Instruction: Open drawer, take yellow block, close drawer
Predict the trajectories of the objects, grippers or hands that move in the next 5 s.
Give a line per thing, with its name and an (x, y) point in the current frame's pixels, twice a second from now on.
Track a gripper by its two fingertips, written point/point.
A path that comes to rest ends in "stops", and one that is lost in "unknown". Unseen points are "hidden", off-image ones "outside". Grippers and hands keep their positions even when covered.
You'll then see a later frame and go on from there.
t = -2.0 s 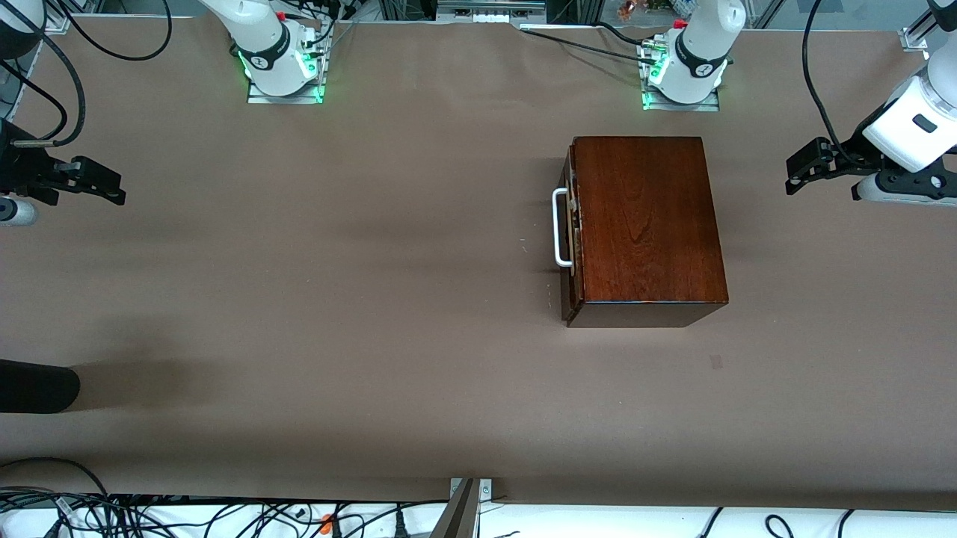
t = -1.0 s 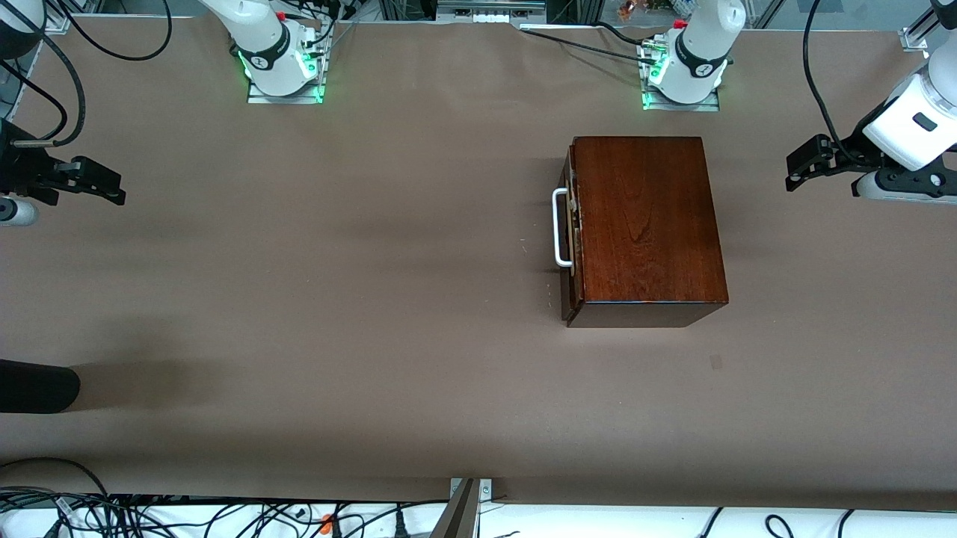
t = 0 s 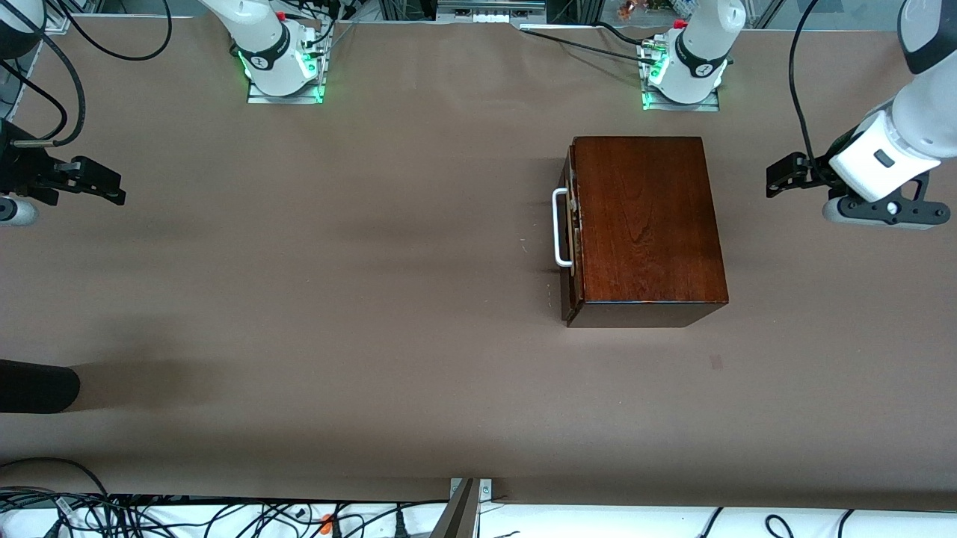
robot's left gripper: (770, 191)/(828, 196) (712, 194)/(770, 207) (592, 208)/(645, 220) (516, 204)/(563, 214) (517, 211)/(560, 220) (519, 213)/(560, 220) (521, 219)/(560, 226) (520, 225)/(559, 231) (510, 232)/(550, 234) (500, 234)/(541, 234) (500, 234)/(541, 234)

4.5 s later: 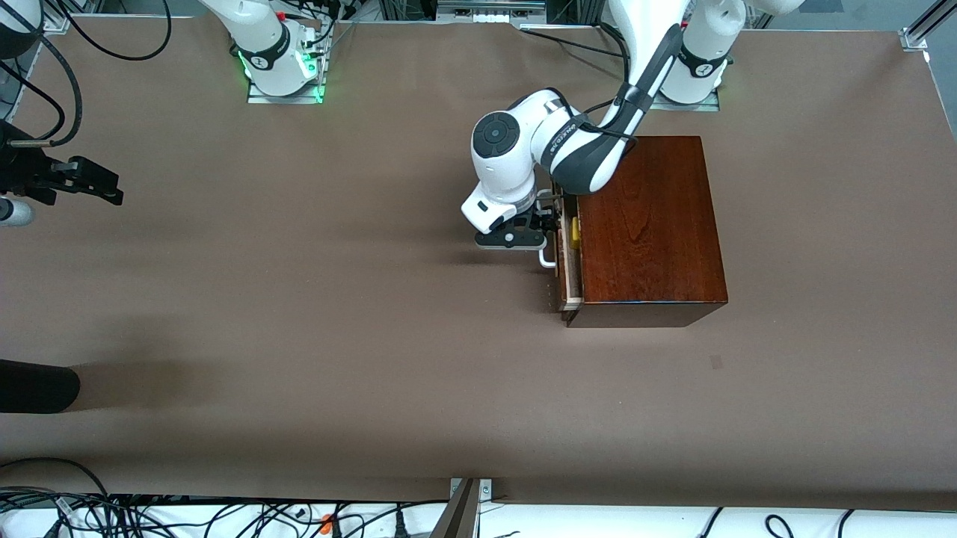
wooden drawer with white handle: (618, 230) (618, 230) (618, 230) (618, 230) (612, 230) (606, 230) (597, 230) (590, 230) (585, 230) (580, 230) (576, 230)
yellow block: (585, 233) (585, 233) (585, 233) (585, 233) (578, 233) (572, 233) (563, 233) (557, 233) (553, 233) (547, 233) (545, 233)
robot's left gripper: (501, 234)/(541, 234) (500, 234)/(541, 234) (500, 234)/(541, 234) (501, 233)/(542, 233) (499, 230)/(540, 234) (492, 226)/(532, 234) (480, 226)/(519, 234) (472, 228)/(512, 235) (469, 229)/(509, 235) (462, 228)/(503, 234) (460, 228)/(500, 234)

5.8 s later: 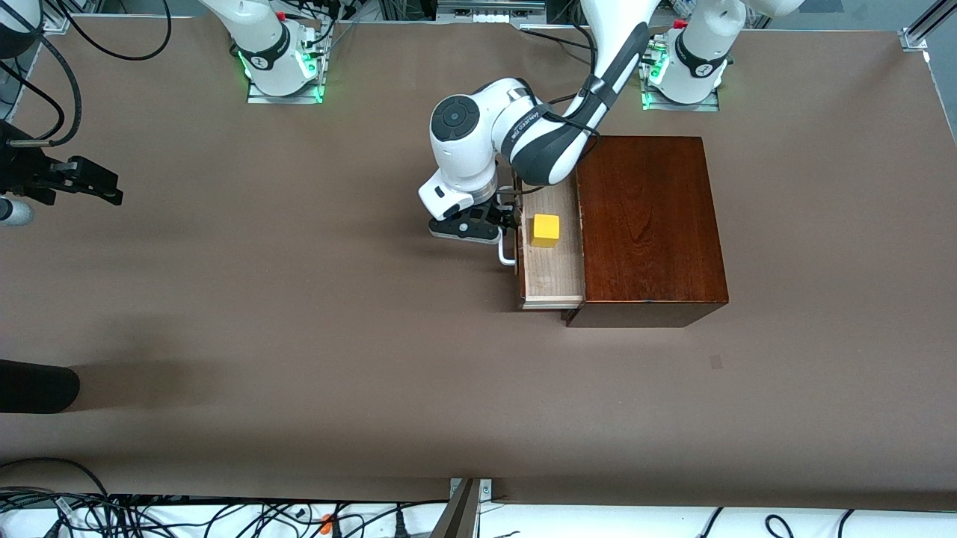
yellow block: (546, 230) (543, 233) (543, 233) (543, 233) (543, 233) (543, 233) (543, 233) (543, 233) (543, 233) (520, 231) (479, 227)
robot's left gripper: (462, 225)/(502, 230) (450, 209)/(493, 216) (515, 201)/(566, 203) (650, 191)/(709, 198) (746, 198)/(808, 202) (794, 208)/(856, 211) (787, 179)/(849, 183) (786, 179)/(848, 183) (783, 175)/(845, 179) (777, 172)/(840, 177) (771, 170)/(834, 177)
robot's right gripper: (56, 199)/(117, 199) (56, 199)/(117, 199) (69, 200)/(127, 199) (166, 188)/(218, 192) (316, 139)/(355, 170) (454, 131)/(462, 177) (537, 158)/(531, 202) (543, 195)/(537, 236) (541, 210)/(537, 248) (541, 222)/(539, 247) (541, 205)/(538, 229)

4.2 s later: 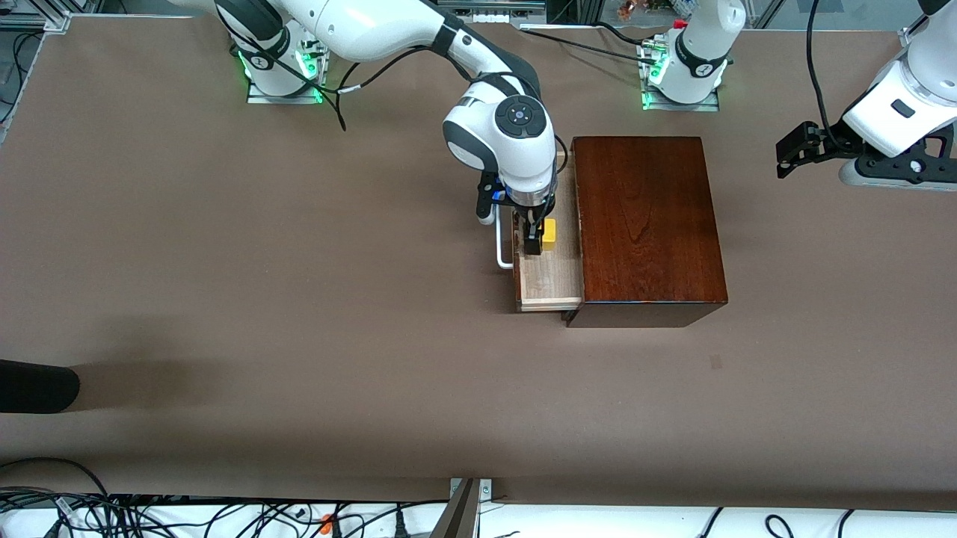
wooden drawer with white handle: (576, 230) (576, 230) (576, 230) (576, 230) (576, 230) (576, 230) (577, 230) (580, 230) (591, 230) (607, 230) (624, 230)
yellow block: (543, 233) (502, 229) (462, 226) (394, 229) (224, 260) (138, 282) (138, 300) (154, 315) (166, 326) stops
robot's left gripper: (781, 172)/(843, 177) (773, 171)/(836, 177) (770, 167)/(833, 174) (731, 143)/(787, 155) (623, 158)/(669, 188) (514, 175)/(539, 217) (479, 205)/(481, 248) (486, 205)/(481, 245) (505, 204)/(506, 244) (519, 205)/(522, 246) (534, 210)/(539, 251)
robot's right gripper: (541, 213)/(537, 250) (543, 221)/(540, 244) (517, 189)/(517, 215) (380, 226)/(395, 251) (200, 261)/(227, 274) (113, 283)/(141, 285) (131, 306)/(155, 304) (149, 325)/(172, 323) (155, 329)/(178, 327) (142, 327)/(181, 325) (89, 298)/(133, 295)

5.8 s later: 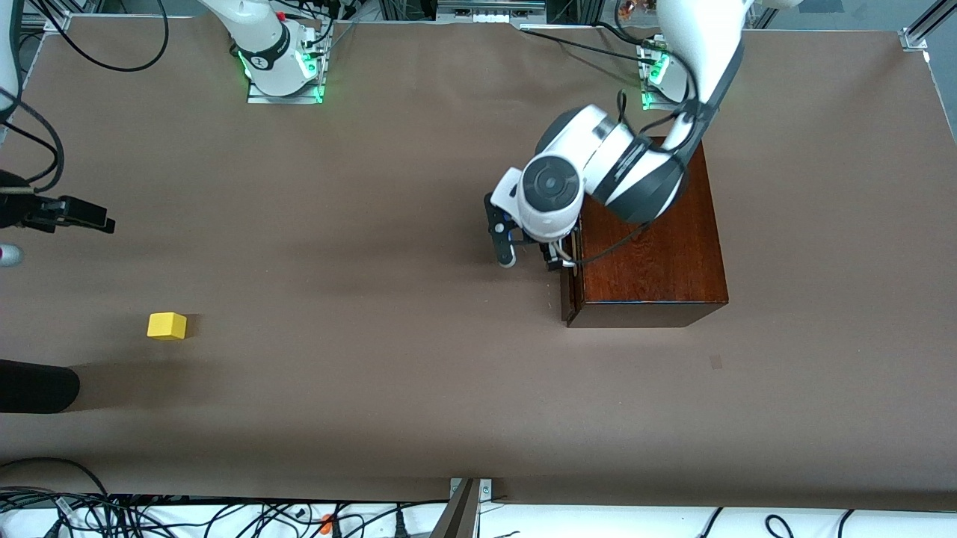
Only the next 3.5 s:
robot's left gripper: (540, 215)/(550, 257) (598, 186)/(626, 230) (713, 195)/(764, 228) (766, 207)/(829, 217) (791, 194)/(853, 197) (787, 188)/(849, 191) stops
robot's right gripper: (56, 227)/(110, 228) (62, 205)/(119, 209) (71, 193)/(130, 198) (70, 190)/(129, 195) (69, 190)/(128, 195) (67, 190)/(125, 196) (56, 190)/(114, 196) (56, 190)/(114, 196)

